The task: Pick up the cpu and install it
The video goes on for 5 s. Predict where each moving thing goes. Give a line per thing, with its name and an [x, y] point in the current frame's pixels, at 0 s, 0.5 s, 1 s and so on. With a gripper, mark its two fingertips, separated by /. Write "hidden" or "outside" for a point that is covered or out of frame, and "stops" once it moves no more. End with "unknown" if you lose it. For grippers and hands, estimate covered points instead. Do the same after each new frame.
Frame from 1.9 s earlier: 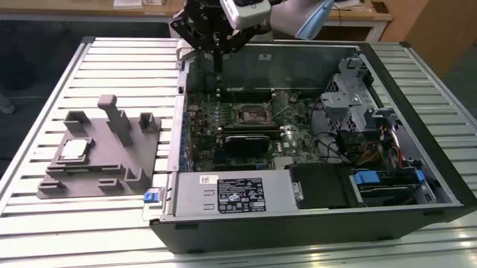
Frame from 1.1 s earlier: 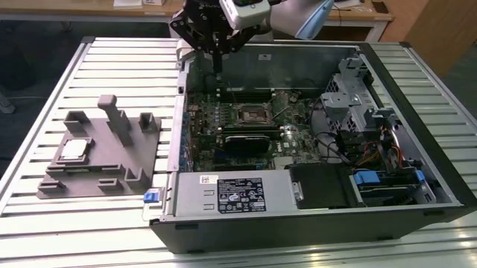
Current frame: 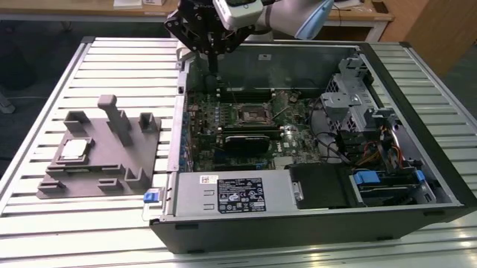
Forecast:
gripper: [215, 78]/[215, 78] [213, 78]/[213, 78] [210, 78]/[209, 78] [206, 78]/[206, 78] [203, 78]/[203, 78] [201, 78]/[201, 78] [199, 78]/[199, 78] [197, 79]/[197, 79] [195, 79]/[195, 79] [193, 79]/[193, 79] [191, 79]/[191, 79]

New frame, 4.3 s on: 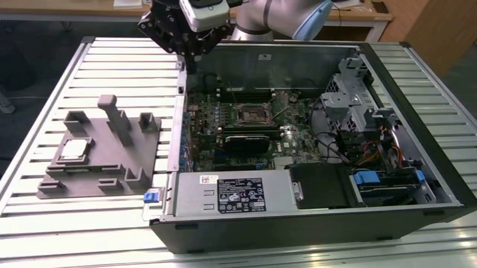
gripper: [194, 79]/[194, 79] [192, 79]/[192, 79] [190, 79]/[189, 79] [187, 79]/[187, 79] [186, 79]/[185, 79] [183, 79]/[183, 79] [181, 80]/[180, 80] [178, 80]/[178, 80] [177, 80]/[176, 80] [175, 80]/[174, 80] [173, 80]/[172, 80]

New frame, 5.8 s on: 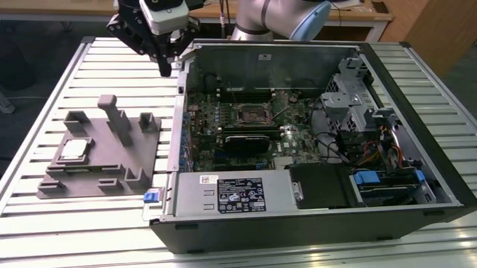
gripper: [170, 81]/[169, 81] [168, 81]/[167, 81] [165, 81]/[165, 81] [163, 81]/[163, 81] [161, 82]/[160, 82] [158, 82]/[157, 82] [155, 82]/[154, 82] [152, 82]/[151, 82] [149, 83]/[149, 83] [147, 83]/[146, 83] [142, 83]/[142, 83]

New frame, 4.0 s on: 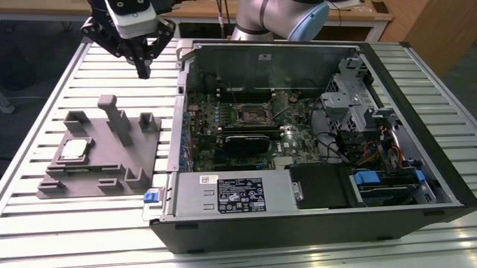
gripper: [149, 83]/[149, 83] [147, 83]/[146, 83] [142, 83]/[142, 83] [139, 84]/[138, 84] [135, 84]/[135, 84] [132, 84]/[131, 84] [128, 84]/[128, 84] [125, 85]/[125, 85] [121, 85]/[121, 85] [117, 85]/[117, 85] [113, 85]/[113, 85]

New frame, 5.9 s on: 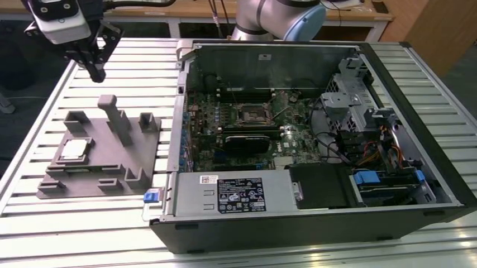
gripper: [105, 86]/[105, 86] [101, 86]/[100, 86] [96, 87]/[96, 87] [93, 87]/[92, 87] [89, 87]/[89, 87] [85, 88]/[84, 88] [80, 88]/[80, 88] [76, 88]/[76, 88] [72, 89]/[72, 89] [68, 89]/[67, 89] [63, 90]/[62, 89]

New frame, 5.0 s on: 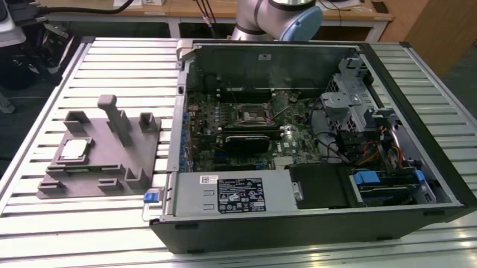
gripper: [63, 90]/[62, 89] [57, 90]/[56, 90] [51, 90]/[51, 90] [46, 91]/[45, 91] [40, 91]/[40, 91] [35, 92]/[35, 92] [30, 92]/[30, 92] [30, 93]/[29, 93] [30, 93]/[30, 93] [32, 95]/[32, 95] [34, 98]/[34, 98]

